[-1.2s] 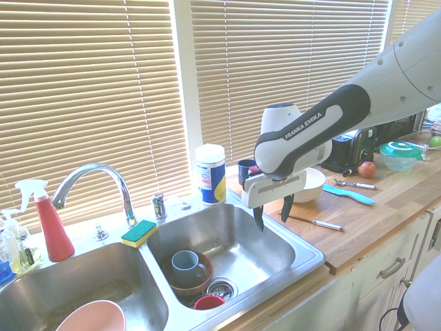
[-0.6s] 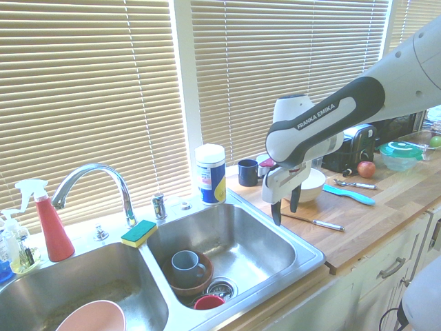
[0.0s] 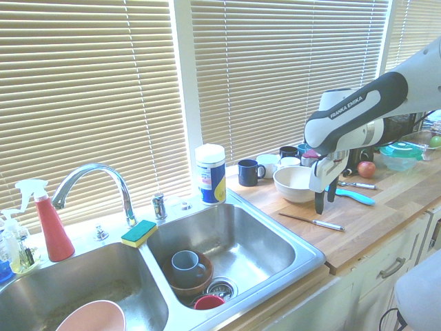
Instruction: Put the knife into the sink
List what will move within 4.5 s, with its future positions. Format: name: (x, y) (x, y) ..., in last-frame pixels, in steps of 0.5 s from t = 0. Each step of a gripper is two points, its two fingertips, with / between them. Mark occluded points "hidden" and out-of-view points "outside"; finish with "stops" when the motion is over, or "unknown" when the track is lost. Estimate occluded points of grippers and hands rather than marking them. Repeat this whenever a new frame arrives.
knife with silver handle: (312, 221) (312, 221) (312, 221) (312, 221) (311, 221) (302, 216) (270, 214) (239, 237) (234, 265) (233, 277)
robot gripper: (319, 214)/(331, 202) (321, 219)/(331, 209) (322, 225)/(332, 216) (324, 229)/(332, 222) (324, 228)/(329, 223) (314, 225)/(318, 221) (279, 224)/(284, 220) (246, 250)/(251, 247) (239, 277)/(244, 275) (238, 290)/(242, 288)

